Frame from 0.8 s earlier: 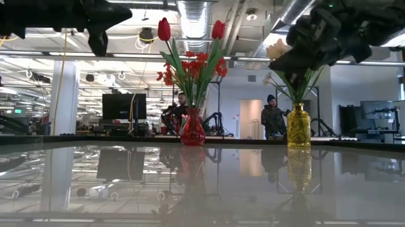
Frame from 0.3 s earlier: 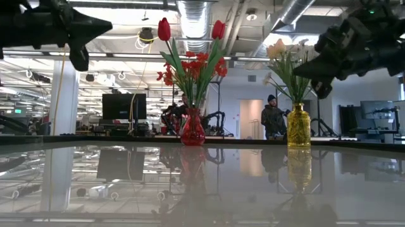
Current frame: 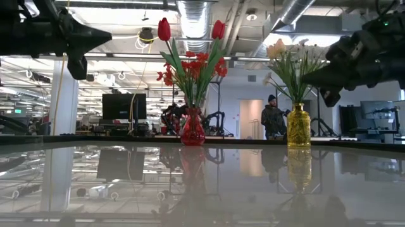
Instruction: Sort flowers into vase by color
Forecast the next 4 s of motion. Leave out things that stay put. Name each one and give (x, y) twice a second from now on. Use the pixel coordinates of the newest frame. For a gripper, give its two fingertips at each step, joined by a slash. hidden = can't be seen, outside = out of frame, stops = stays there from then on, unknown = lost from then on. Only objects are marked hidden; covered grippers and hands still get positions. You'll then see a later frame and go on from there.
robot's left gripper: (112, 36)/(112, 36) (113, 66)/(113, 66) (112, 73)/(112, 73) stops
robot's right gripper: (299, 79)/(299, 79) (303, 87)/(303, 88) (309, 101)/(308, 103) stops

